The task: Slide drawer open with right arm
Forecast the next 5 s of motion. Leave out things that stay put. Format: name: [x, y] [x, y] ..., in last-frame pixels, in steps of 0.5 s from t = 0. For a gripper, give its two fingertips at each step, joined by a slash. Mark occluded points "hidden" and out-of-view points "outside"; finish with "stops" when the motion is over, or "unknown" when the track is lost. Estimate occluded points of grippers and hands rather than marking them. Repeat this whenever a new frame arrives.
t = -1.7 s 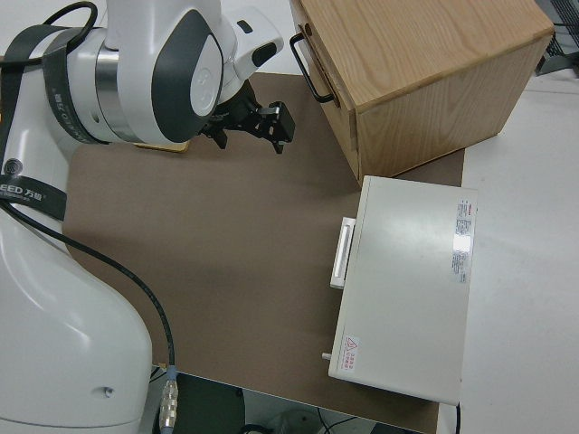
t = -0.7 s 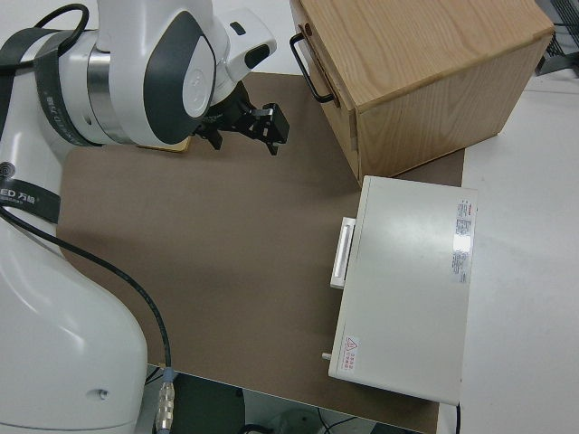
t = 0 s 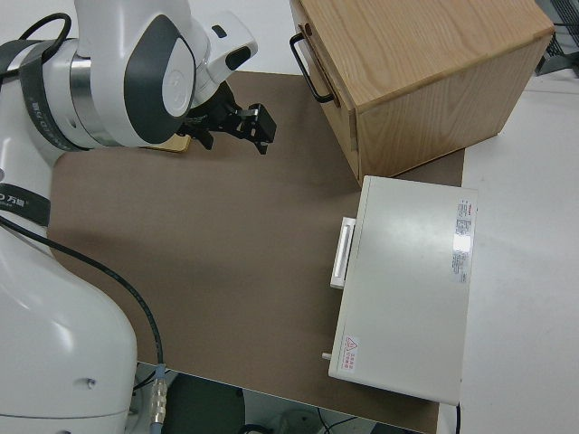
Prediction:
robot's right gripper: [264, 150]/[214, 146] [264, 145]/[220, 149] [259, 136]/[225, 147] [261, 125]/[238, 143] [248, 130]/[233, 147] [242, 124]/[236, 142] [245, 114]/[248, 139] [240, 100]/[250, 132] [249, 90]/[261, 125] [265, 77]/[278, 113] [309, 69]/[317, 105]

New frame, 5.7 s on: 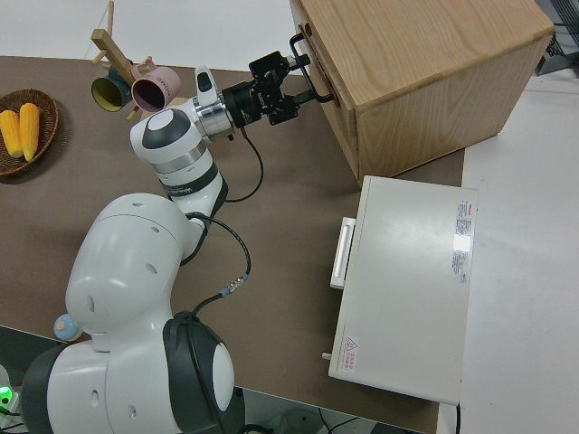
wooden drawer with black handle: [388, 48] [388, 48] [388, 48] [387, 48] [377, 53] [366, 58] [355, 63] [339, 71] [322, 78] [309, 85] [300, 89]
small green tissue pack: hidden hidden hidden hidden hidden hidden [337, 87] [320, 94] [303, 102] [290, 108] [281, 113]
robot's right gripper: [311, 58]/[317, 90] [316, 57]/[320, 85] [318, 61]/[320, 82] [319, 73]/[319, 79] [317, 74]/[318, 79] [303, 80]/[303, 86] [284, 89]/[285, 94] [266, 98]/[267, 103] [248, 107]/[249, 112] [233, 116]/[234, 121] [224, 121]/[226, 126]

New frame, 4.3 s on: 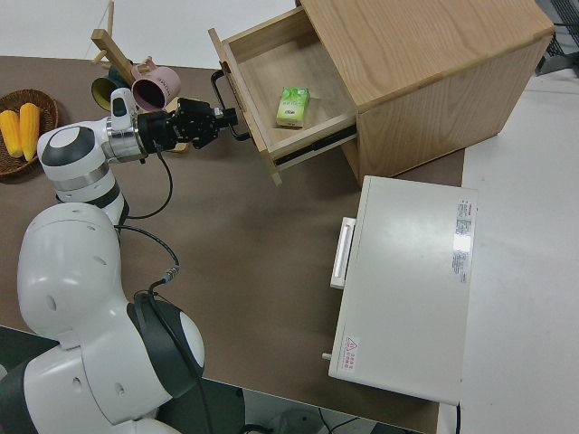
wooden drawer with black handle: [311, 83] [303, 87] [295, 91] [289, 94] [284, 97] [279, 99] stops
small green tissue pack: [292, 107] [284, 111] [276, 116] [271, 119] [265, 122] [260, 125] stops
robot's right gripper: [237, 113]/[238, 118] [226, 120]/[227, 125] [219, 124]/[221, 129] [212, 128]/[213, 133] [208, 131]/[209, 136] [203, 135]/[204, 140] [201, 137]/[203, 143] [189, 137]/[197, 157] [184, 134]/[195, 160] [177, 136]/[189, 162] [168, 147]/[175, 173]

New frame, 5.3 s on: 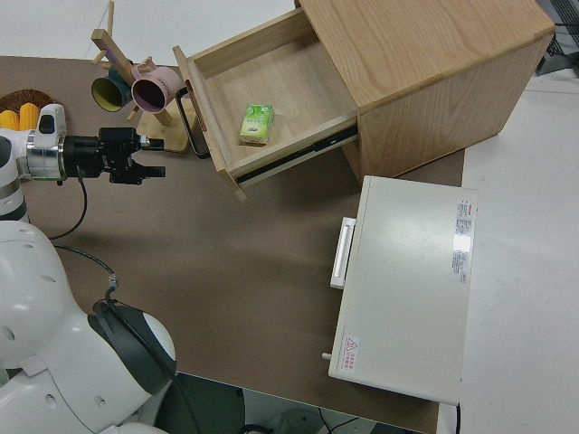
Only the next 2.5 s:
robot's right gripper: [164, 147]/[166, 172] [157, 137]/[142, 158] [183, 124]/[154, 138] [225, 125]/[182, 131] [245, 150]/[199, 150] [253, 158]/[204, 153]

